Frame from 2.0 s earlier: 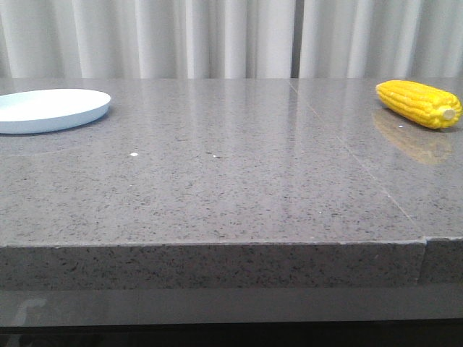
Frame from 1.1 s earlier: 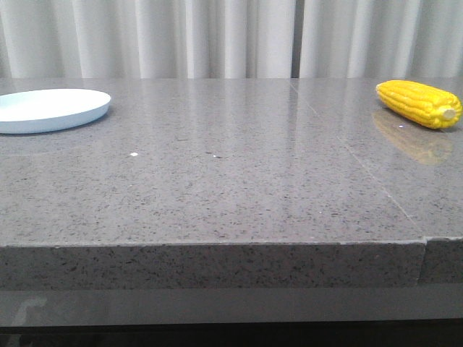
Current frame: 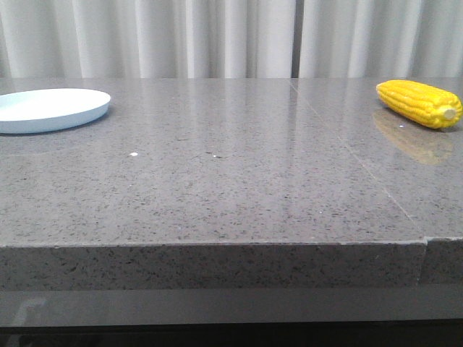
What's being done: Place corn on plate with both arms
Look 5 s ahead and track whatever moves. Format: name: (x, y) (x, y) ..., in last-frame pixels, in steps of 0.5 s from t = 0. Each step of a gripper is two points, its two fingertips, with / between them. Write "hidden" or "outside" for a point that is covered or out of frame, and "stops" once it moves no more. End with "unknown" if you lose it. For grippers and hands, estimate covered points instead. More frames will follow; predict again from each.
light blue plate: (44, 111) (44, 111) (44, 111) (44, 111) (44, 111) (47, 111) (61, 102) (116, 58) (163, 89) (210, 120) (229, 132)
robot's left gripper: outside outside outside outside outside outside outside (58, 33)/(58, 33) (163, 87)/(164, 86) (155, 100)/(178, 94) (140, 16)/(168, 17)

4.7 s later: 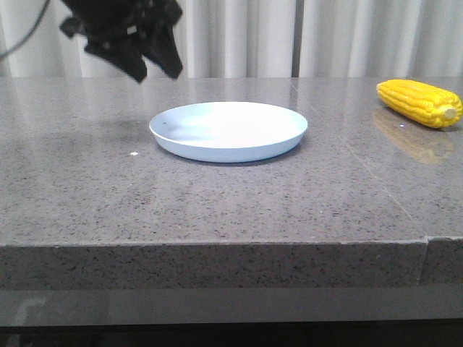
yellow corn cob: (419, 104) (419, 104) (419, 104) (419, 104) (419, 104) (419, 104) (420, 104) (420, 95) (389, 54) (275, 27) (257, 68)
robot's left gripper: (147, 72)/(173, 67) (101, 0)/(131, 1) outside outside stops
robot's right gripper: outside outside outside outside outside (436, 44)/outside (392, 85)/(438, 85) (392, 106)/(419, 106) (370, 43)/(399, 43) (233, 32)/(264, 36) (212, 114)/(242, 113)

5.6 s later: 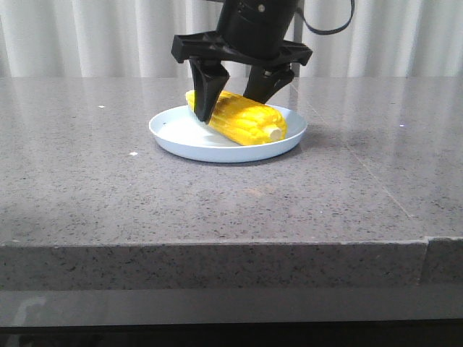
robot's right gripper: (205, 108)/(244, 108) outside outside outside outside outside outside stops

